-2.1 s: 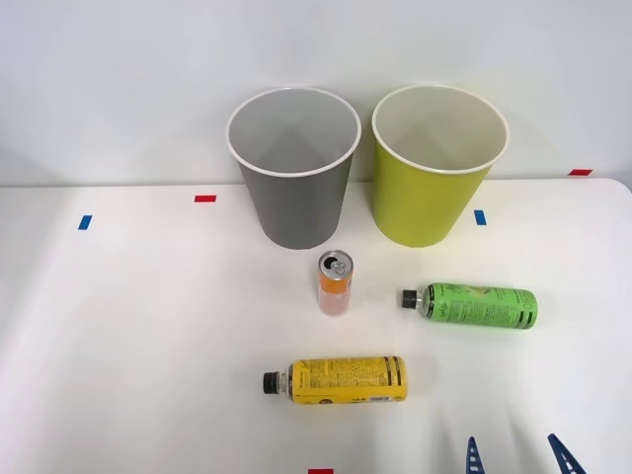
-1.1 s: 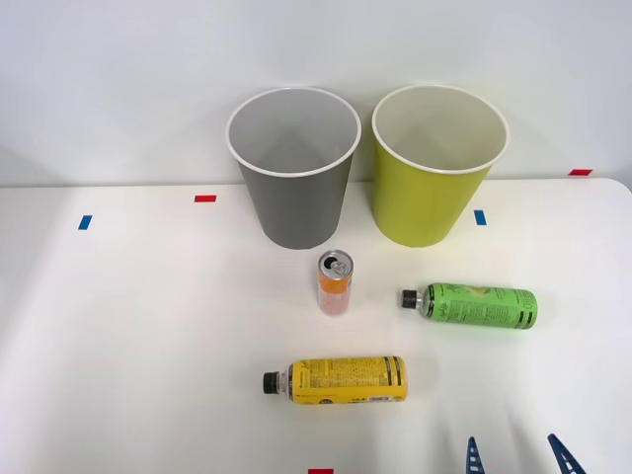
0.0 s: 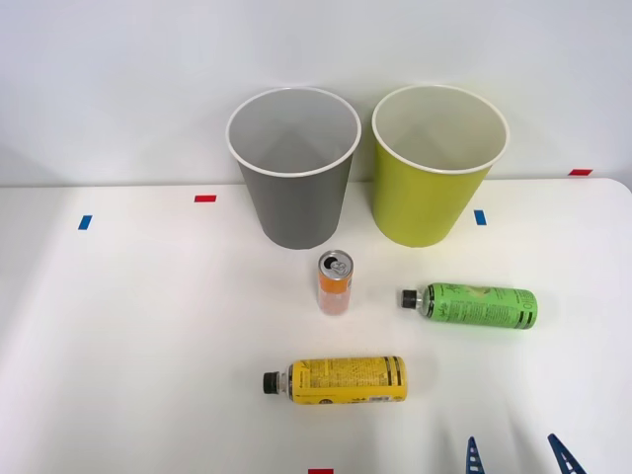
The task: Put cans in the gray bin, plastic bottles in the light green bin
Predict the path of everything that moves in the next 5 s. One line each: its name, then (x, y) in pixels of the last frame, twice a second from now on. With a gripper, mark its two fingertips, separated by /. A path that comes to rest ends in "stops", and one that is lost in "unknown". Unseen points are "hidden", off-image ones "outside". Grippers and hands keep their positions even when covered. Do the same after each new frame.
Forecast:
robot's right gripper: (476, 443)/(549, 440) (476, 443)/(549, 440) (476, 443)/(549, 440) (476, 443)/(549, 440) (469, 441)/(551, 439) (475, 413)/(556, 397) (475, 383)/(550, 361) (473, 330)/(543, 311) (480, 353)/(548, 326) (482, 352)/(531, 294) (496, 351)/(515, 280)

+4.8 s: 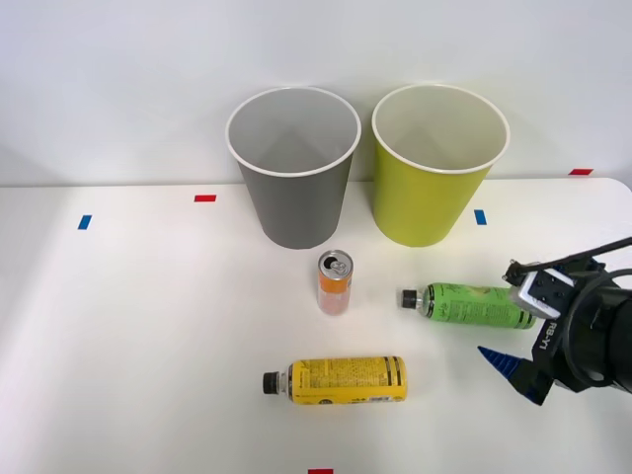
green plastic bottle: (470, 305) (470, 305) (470, 305) (470, 305) (470, 305) (470, 305) (470, 305) (470, 305) (468, 309) (441, 306) (404, 285)
robot's right gripper: (488, 349)/(518, 281) (486, 342)/(493, 274) (472, 338)/(471, 271) (461, 339)/(462, 276) (457, 336)/(460, 275) (452, 332)/(456, 274) (452, 335)/(454, 276) (453, 327)/(454, 284) (450, 312)/(450, 306) (419, 307)/(421, 301) (378, 286)/(380, 280)

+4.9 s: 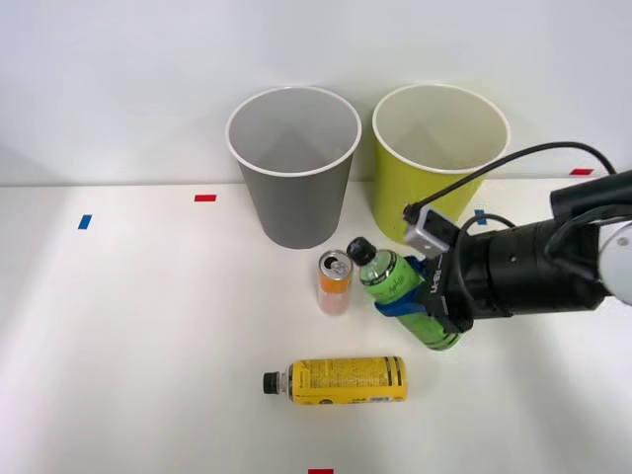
green plastic bottle: (407, 295) (384, 217) (394, 114) (432, 51) (443, 50) (451, 51) (455, 54) (457, 53) (445, 69) (420, 158) (425, 180)
robot's right gripper: (382, 294)/(384, 288) (359, 215)/(362, 209) (371, 100)/(376, 96) (416, 26)/(422, 24) (453, 12)/(460, 12) (436, 30)/(443, 30) (443, 39)/(450, 39) (450, 36)/(456, 36) (434, 40)/(450, 39) (417, 36)/(460, 33) (435, 93)/(482, 85)

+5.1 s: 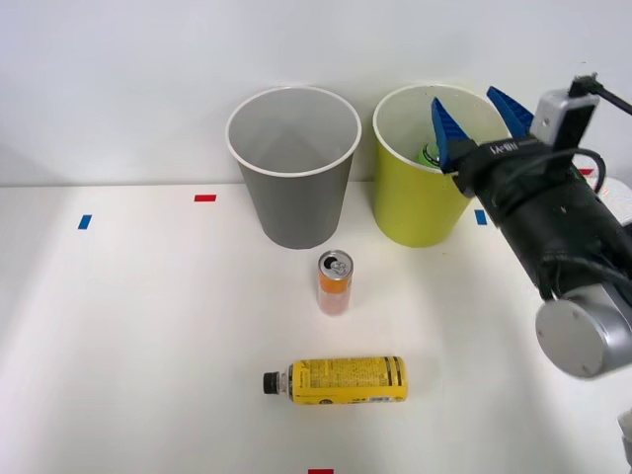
green plastic bottle: (427, 179) (415, 184) stops
robot's right gripper: (441, 104)/(490, 94) (498, 187)/(555, 172) (555, 295)/(615, 289) (575, 344)/outside (556, 350)/(617, 354) (516, 352)/(568, 355) (518, 410)/(583, 405) (498, 457)/(568, 454) outside outside outside

